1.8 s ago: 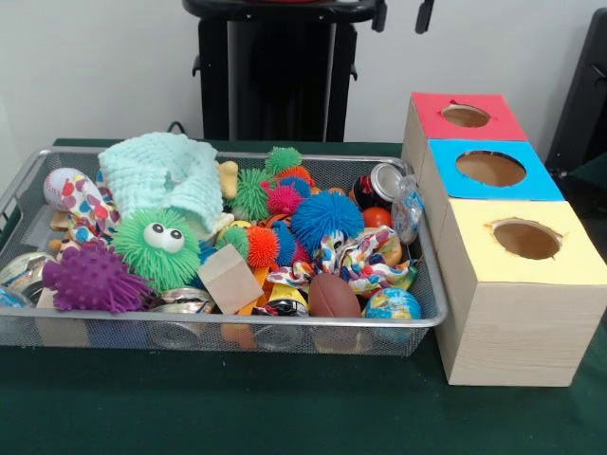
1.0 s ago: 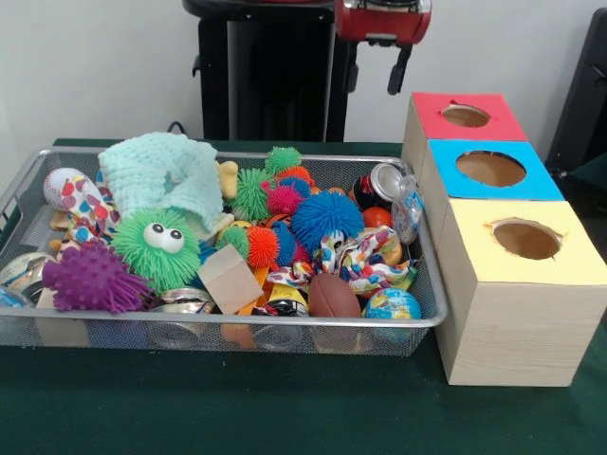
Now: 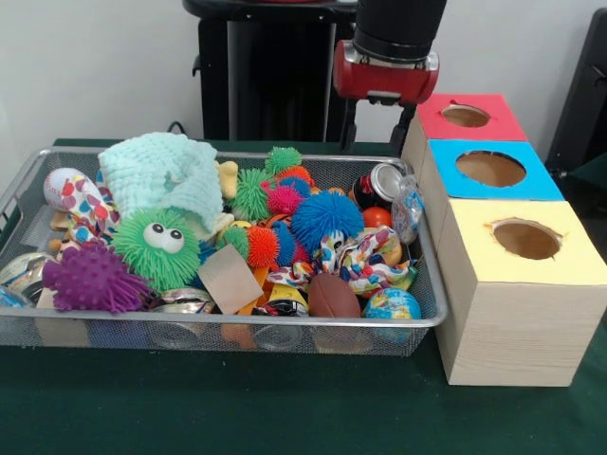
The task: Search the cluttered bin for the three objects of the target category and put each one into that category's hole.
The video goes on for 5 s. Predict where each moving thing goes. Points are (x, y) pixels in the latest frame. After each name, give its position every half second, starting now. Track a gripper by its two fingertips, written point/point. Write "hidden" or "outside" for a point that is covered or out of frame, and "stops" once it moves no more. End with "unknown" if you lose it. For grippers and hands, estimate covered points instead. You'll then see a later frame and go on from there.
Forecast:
gripper: (383, 154)/(348, 152) (359, 190)/(323, 187) (347, 224)/(312, 220) (321, 250)/(285, 246) (308, 270)/(271, 266) (295, 304)/(257, 299) (288, 322)/(250, 318) (288, 325)/(249, 323) (287, 328)/(248, 326) stops

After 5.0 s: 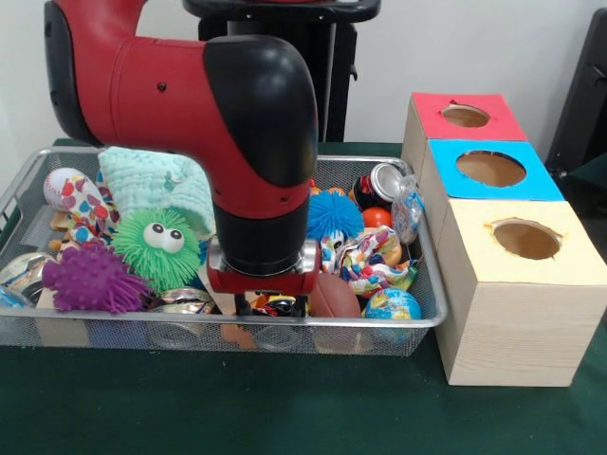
gripper: (287, 330)/(248, 330) (287, 331)/(249, 331) (288, 328)/(250, 328) (307, 271)/(267, 271) (323, 194)/(277, 193) (318, 128)/(269, 124) (327, 138)/(282, 134) (343, 168)/(301, 165) (353, 195)/(313, 192) (355, 213)/(317, 210) (349, 229)/(313, 226)

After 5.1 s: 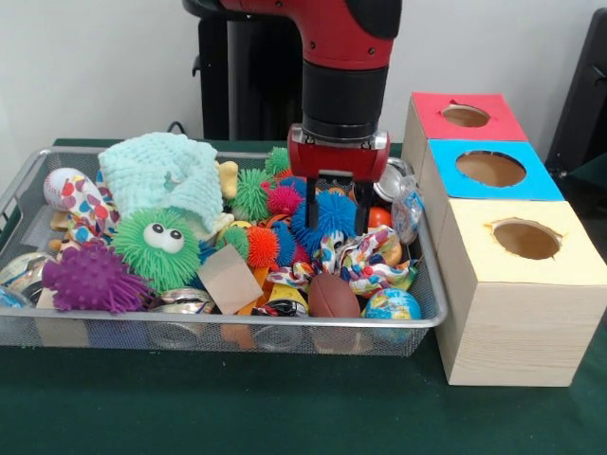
gripper: (350, 231)/(314, 228) (361, 235)/(327, 233) (382, 235)/(349, 235) (401, 236)/(368, 238) (404, 243)/(371, 245) (405, 230)/(371, 230) (416, 203)/(381, 201) (393, 179)/(355, 173) (352, 183)/(314, 176) (300, 211)/(264, 202) (311, 235)/(274, 227)

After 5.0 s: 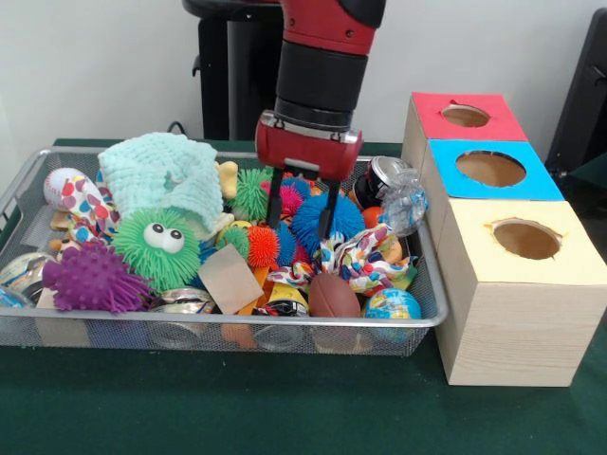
gripper: (311, 235)/(274, 227) (347, 241)/(310, 235) (379, 234)/(342, 230) (403, 241)/(365, 239) (410, 262)/(372, 261) (421, 274)/(383, 274) (431, 285)/(392, 284) (425, 274)/(385, 273) (411, 258)/(372, 256) (394, 254)/(354, 251) (373, 253)/(334, 250)

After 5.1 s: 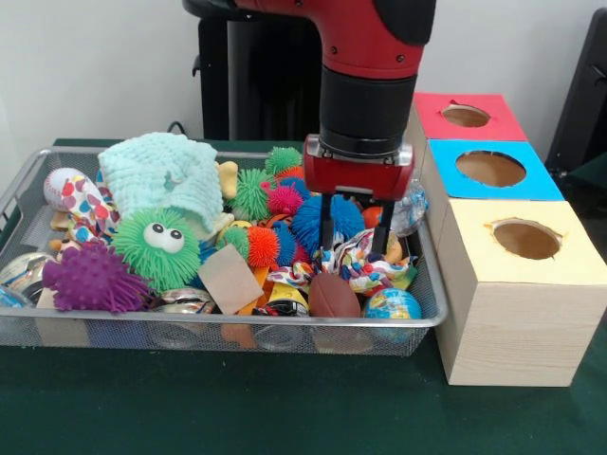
gripper: (365, 251)/(326, 247) (355, 241)/(319, 237) (352, 233)/(318, 229) (361, 228)/(328, 226) (373, 230)/(340, 228) (385, 239)/(352, 238) (395, 228)/(361, 228) (416, 207)/(380, 208) (420, 193)/(382, 194) (406, 208)/(367, 207) (390, 226)/(353, 225)

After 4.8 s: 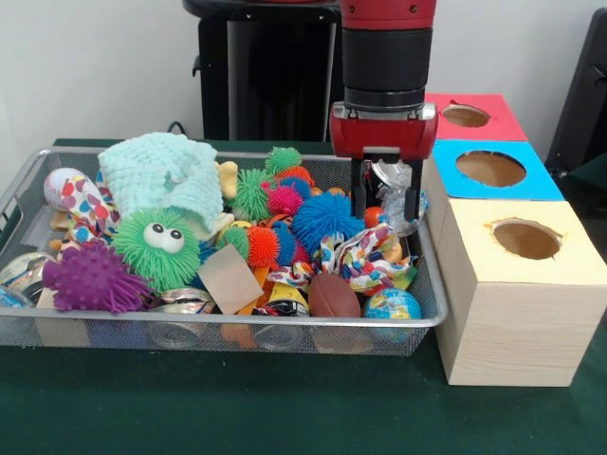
polka-dot cloth: (358, 262) (358, 262) (358, 262) (358, 262) (358, 262) (358, 263) (345, 263) (342, 263) (342, 264) (350, 264) (353, 264)
gripper: (395, 223)/(357, 221) (387, 231)/(350, 229) (382, 237)/(347, 235) (379, 240)/(344, 238) (378, 241)/(343, 239) (357, 246)/(353, 246) (327, 255)/(327, 255) (331, 257)/(331, 257) (332, 257)/(332, 257) (353, 259)/(318, 257) (367, 264)/(331, 263)

